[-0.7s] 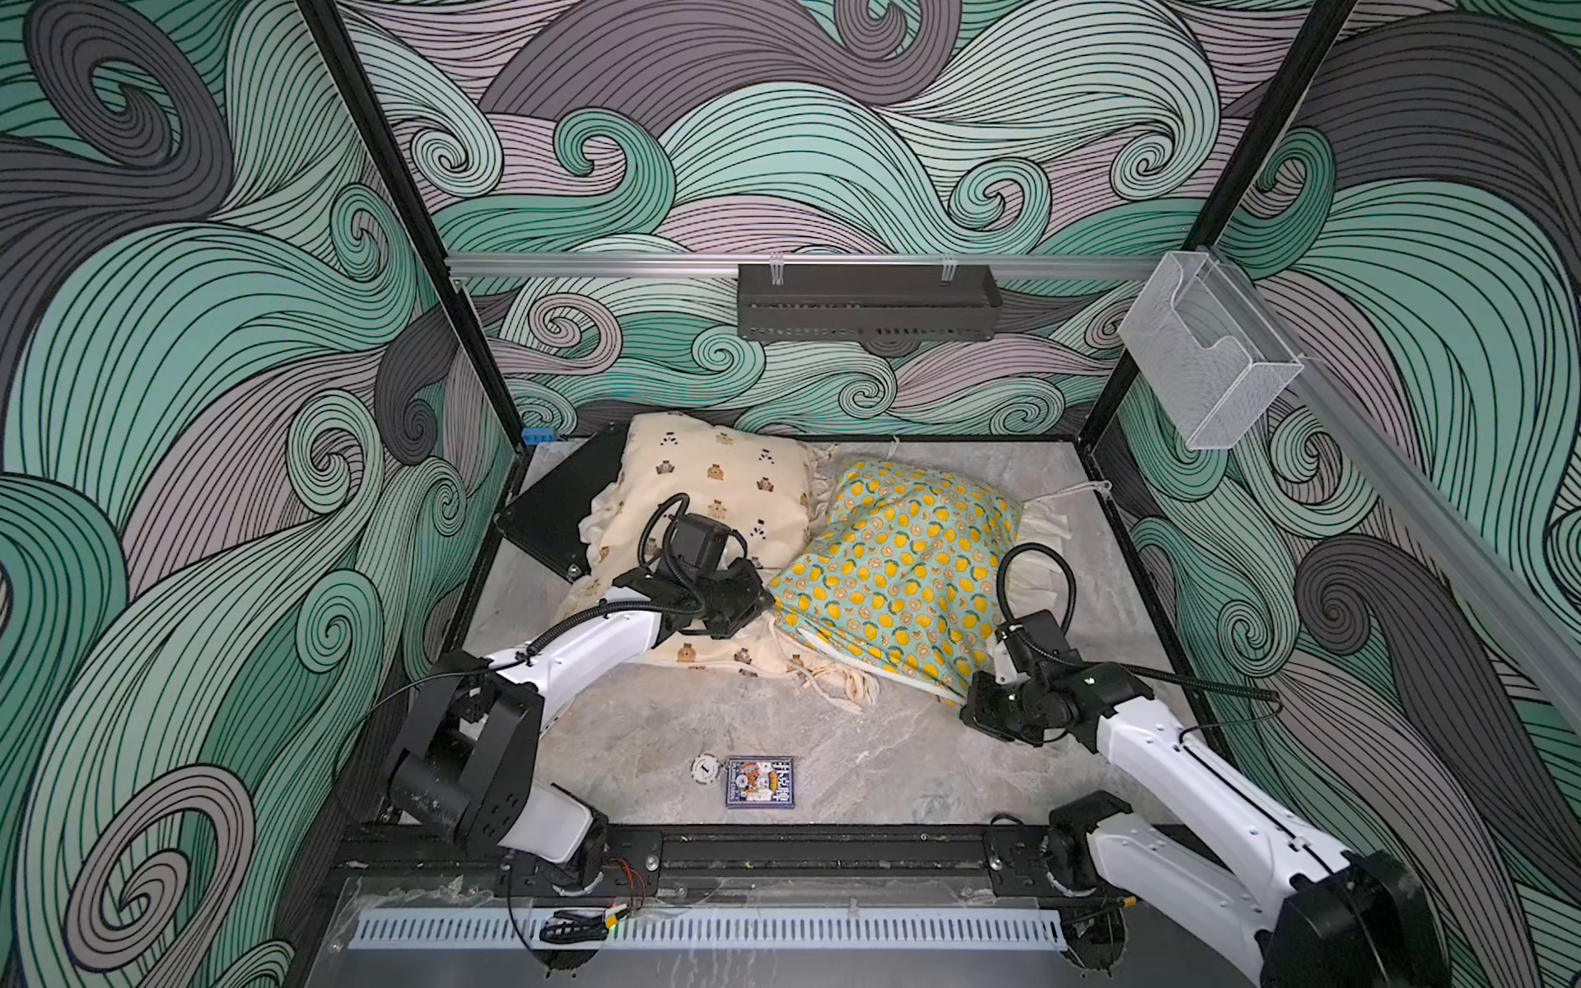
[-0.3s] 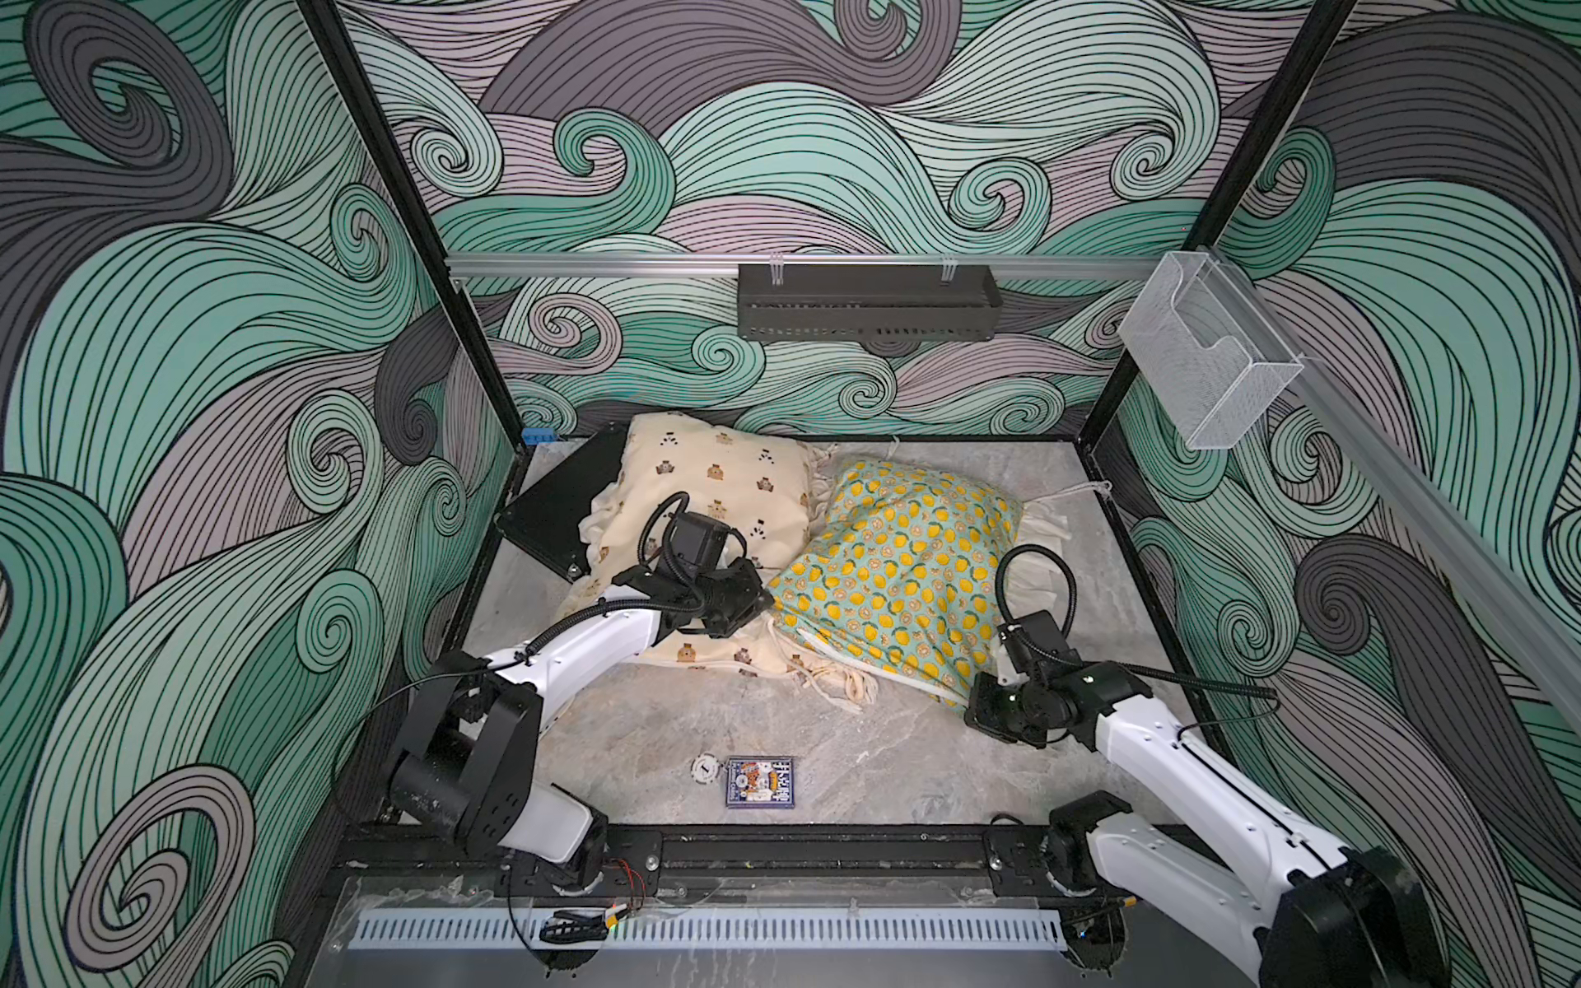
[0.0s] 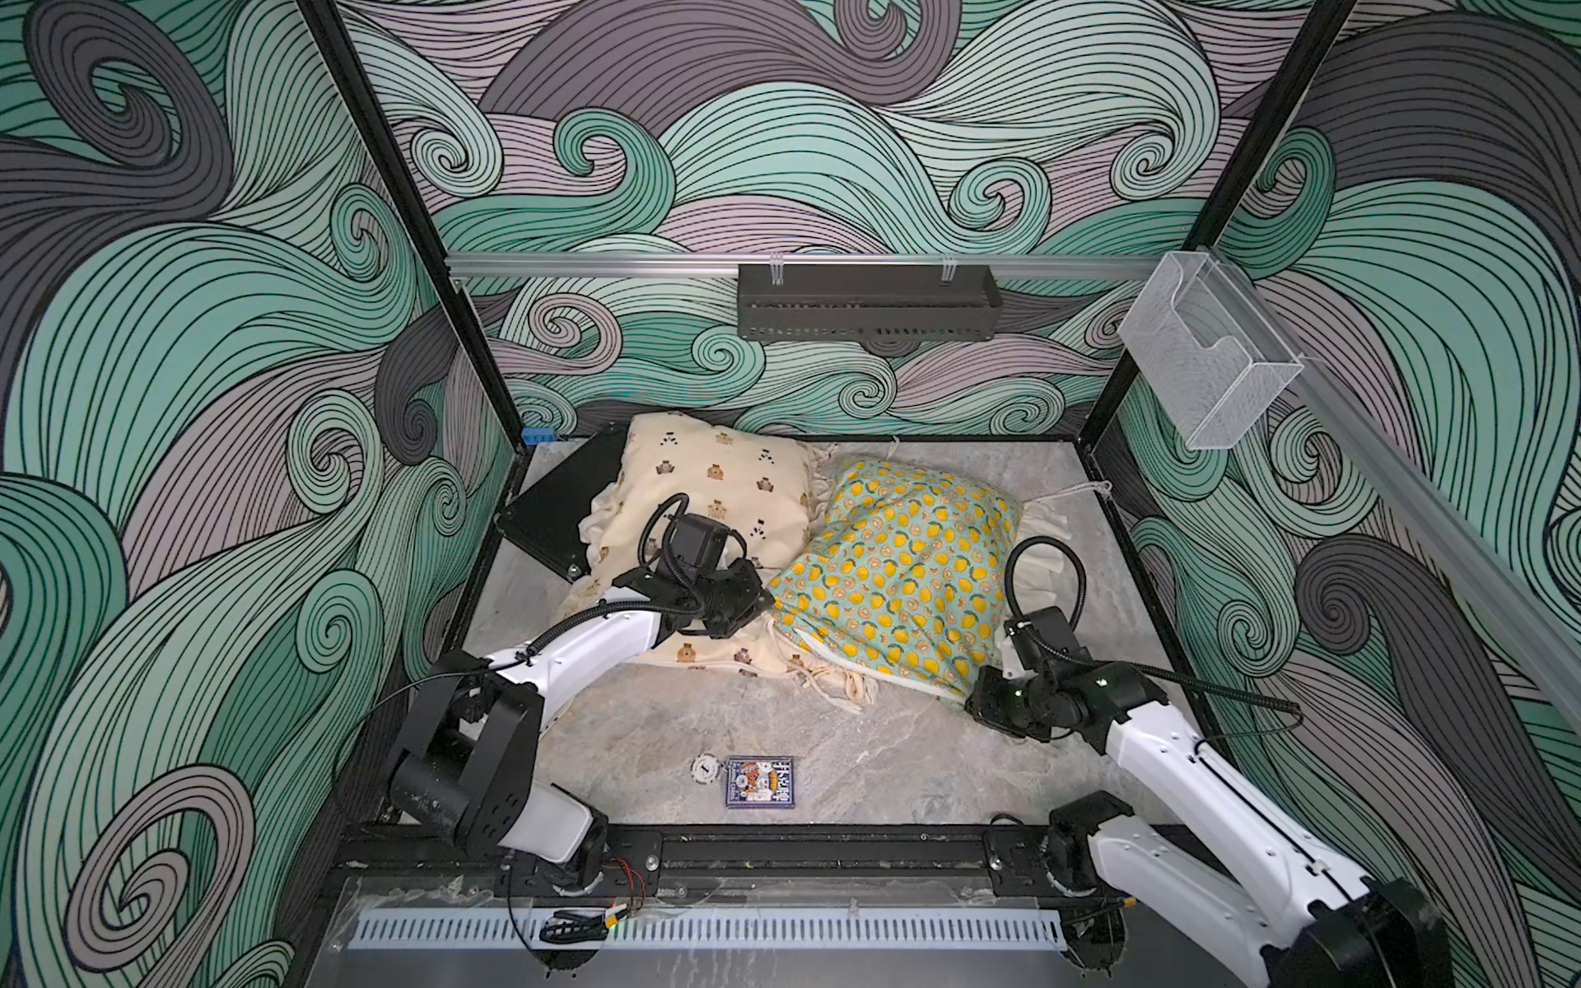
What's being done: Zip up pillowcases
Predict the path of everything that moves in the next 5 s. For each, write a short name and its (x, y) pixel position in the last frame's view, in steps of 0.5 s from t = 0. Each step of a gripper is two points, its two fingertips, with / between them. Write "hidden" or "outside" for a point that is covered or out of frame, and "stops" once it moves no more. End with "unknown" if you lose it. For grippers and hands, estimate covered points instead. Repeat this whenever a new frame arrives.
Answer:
lemon-print pillow: (904, 576) (904, 582) (905, 588) (910, 590) (932, 575) (955, 558) stops
robot's left gripper: (771, 603)/(773, 601) (788, 614)/(790, 612) (795, 621)/(798, 619) (815, 619)/(817, 617) (867, 618)/(869, 617) (922, 633)/(924, 632) (905, 648)/(908, 647) (863, 631)/(896, 623) (682, 554)/(746, 535) (551, 583)/(615, 565) (563, 579)/(625, 568)
robot's right gripper: (965, 706)/(976, 711) (935, 659)/(980, 676) (924, 636)/(968, 651) (939, 623)/(953, 629) (983, 590)/(986, 592) (1038, 545)/(1040, 547) (1031, 554)/(1036, 558) (1032, 529)/(1064, 556) (1010, 570)/(1066, 601) (998, 567)/(1058, 583) (988, 571)/(1048, 578)

